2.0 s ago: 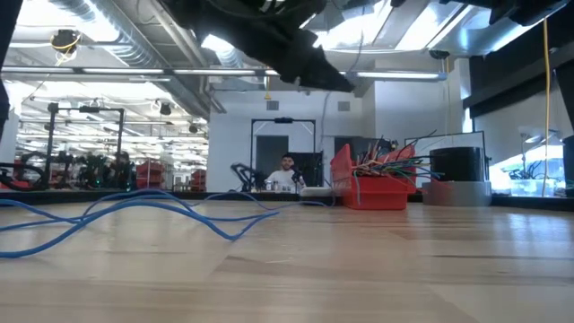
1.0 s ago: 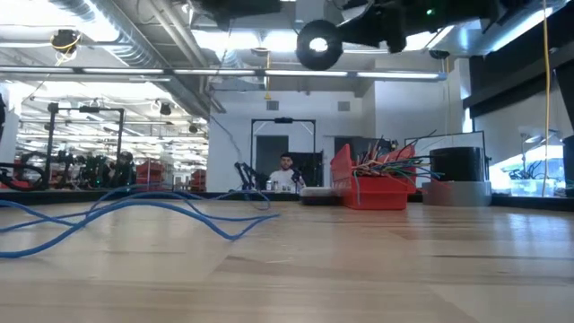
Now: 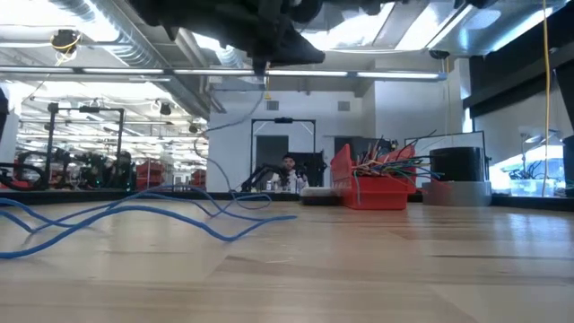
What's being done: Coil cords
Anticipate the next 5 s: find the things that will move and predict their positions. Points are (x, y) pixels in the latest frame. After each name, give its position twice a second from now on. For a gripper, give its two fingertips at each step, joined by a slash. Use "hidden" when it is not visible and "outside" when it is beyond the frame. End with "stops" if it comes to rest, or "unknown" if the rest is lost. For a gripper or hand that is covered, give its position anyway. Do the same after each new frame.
black spool: (301, 6) (303, 0) (305, 1) (305, 2) (305, 4) (304, 4) (300, 4) (294, 4) (296, 6) (298, 15) (300, 25)
robot's left gripper: (322, 58)/(322, 58) (321, 68)/(321, 68) (314, 49)/(314, 49) (321, 64)/(324, 61) (289, 45)/(293, 43) (296, 31)/(300, 29) (311, 13)/(312, 12) outside (323, 34)/(324, 34) outside (325, 8)/(326, 7)
robot's right gripper: outside outside outside outside outside outside outside outside outside outside (312, 14)/(312, 14)

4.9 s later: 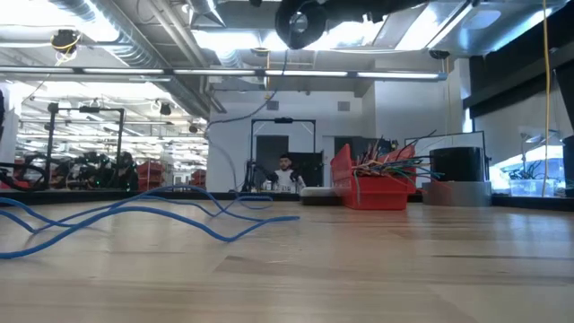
black spool: (300, 22) (302, 38) (305, 39) (307, 41) (304, 37) (301, 25) (298, 5) hidden hidden (346, 3) (329, 27)
blue cord: (180, 200) (180, 200) (180, 200) (180, 200) (182, 201) (184, 202) (184, 202) (193, 198) (204, 194) (199, 191) (197, 189)
robot's left gripper: outside (317, 28)/(317, 27) (320, 18)/(320, 18) (318, 19)/(318, 19) (317, 25)/(317, 25) (323, 35)/(323, 34) (325, 46)/(326, 46) (325, 48)/(325, 48) (318, 61)/(318, 60) (285, 59)/(286, 59) (272, 32)/(272, 32)
robot's right gripper: (312, 13)/(312, 13) (312, 13)/(312, 13) (314, 20)/(315, 20) (316, 27)/(316, 27) (313, 20)/(313, 20) (311, 9)/(312, 9) outside outside outside outside (338, 19)/(338, 19)

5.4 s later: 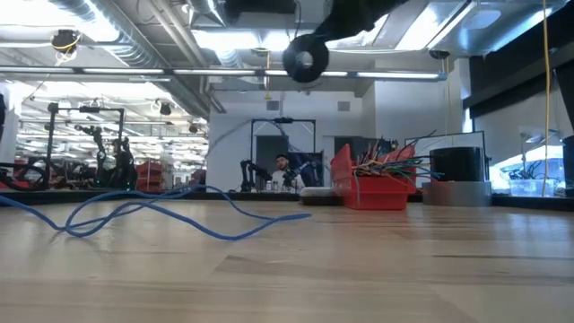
black spool: (306, 59) (288, 37) (299, 5) (317, 3) (335, 2) (347, 7) (336, 43) (322, 71) (315, 70) (318, 37) (318, 25)
robot's left gripper: (294, 13)/(294, 13) (323, 37)/(323, 37) (322, 54)/(323, 54) (321, 56)/(322, 56) (317, 65)/(317, 65) (292, 48)/(292, 48) (292, 23)/(292, 23) (287, 33)/(288, 33) (288, 26)/(289, 25) (268, 57)/(268, 57) (274, 46)/(275, 46)
robot's right gripper: (310, 42)/(310, 42) (295, 20)/(296, 20) outside outside outside outside (329, 34)/(330, 34) (316, 43)/(316, 43) (308, 59)/(308, 59) (324, 24)/(325, 24) (314, 55)/(314, 55)

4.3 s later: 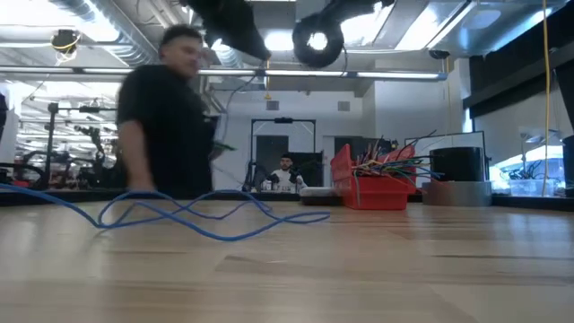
black spool: (317, 41) (318, 30) (319, 19) (319, 7) (345, 1) (354, 12) (359, 27) (348, 69) (337, 51) (326, 32) (323, 29)
blue cord: (201, 196) (201, 196) (202, 196) (202, 196) (205, 196) (209, 194) (213, 192) (213, 192) (211, 193) stops
robot's left gripper: (267, 58)/(267, 58) (272, 49)/(272, 49) (288, 27)/(288, 27) (299, 57)/(300, 57) (301, 53)/(301, 53) (296, 66)/(296, 66) (283, 81)/(284, 81) (284, 77)/(284, 77) (273, 89)/(273, 89) (272, 99)/(272, 98) (254, 123)/(254, 124)
robot's right gripper: (319, 21)/(320, 21) (316, 49)/(316, 49) (297, 59)/(298, 59) (285, 8)/(286, 8) outside outside outside (342, 59)/(342, 59) (335, 32)/(335, 32) (332, 23)/(332, 23) outside

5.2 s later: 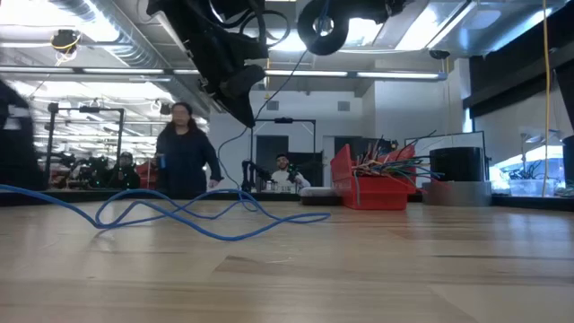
black spool: (323, 29) (329, 43) (319, 41) (322, 48) (323, 51) (324, 54) (323, 53) (320, 45) (314, 25) (317, 7) (352, 4)
robot's left gripper: (250, 124)/(250, 124) (252, 112)/(252, 112) (258, 115)/(261, 116) (282, 49)/(283, 47) (278, 98)/(276, 98) (264, 47)/(266, 47) (286, 63)/(287, 62) (293, 58)/(293, 57) (336, 46)/(337, 46) (324, 66)/(324, 66) (306, 81)/(306, 81)
robot's right gripper: (327, 13)/(327, 13) (332, 29)/(332, 29) (323, 28)/(324, 28) (326, 35)/(326, 35) (326, 36)/(326, 36) (327, 40)/(327, 40) (327, 39)/(327, 39) (326, 37)/(326, 37) (301, 21)/(301, 21) outside outside

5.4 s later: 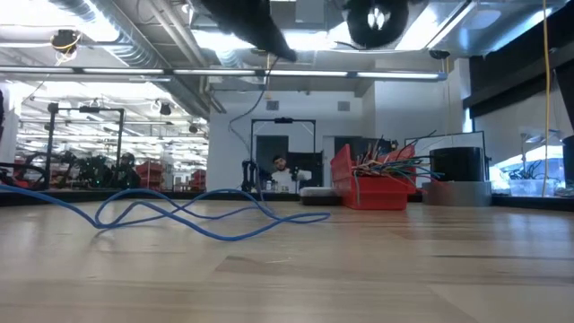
black spool: (377, 19) (335, 36) (302, 41) (303, 4) (303, 0) (302, 0) (302, 0) (308, 0) hidden hidden hidden
robot's left gripper: (294, 61)/(294, 61) (317, 23)/(317, 23) (334, 40)/(334, 40) (333, 44)/(333, 44) (336, 39)/(336, 39) (333, 46)/(333, 46) (331, 49)/(331, 49) (340, 33)/(340, 33) (337, 44)/(338, 43) (324, 56)/(328, 54) (311, 59)/(313, 58)
robot's right gripper: (368, 1)/(367, 1) (326, 52)/(326, 52) (303, 25)/(303, 25) outside outside outside outside outside outside outside outside

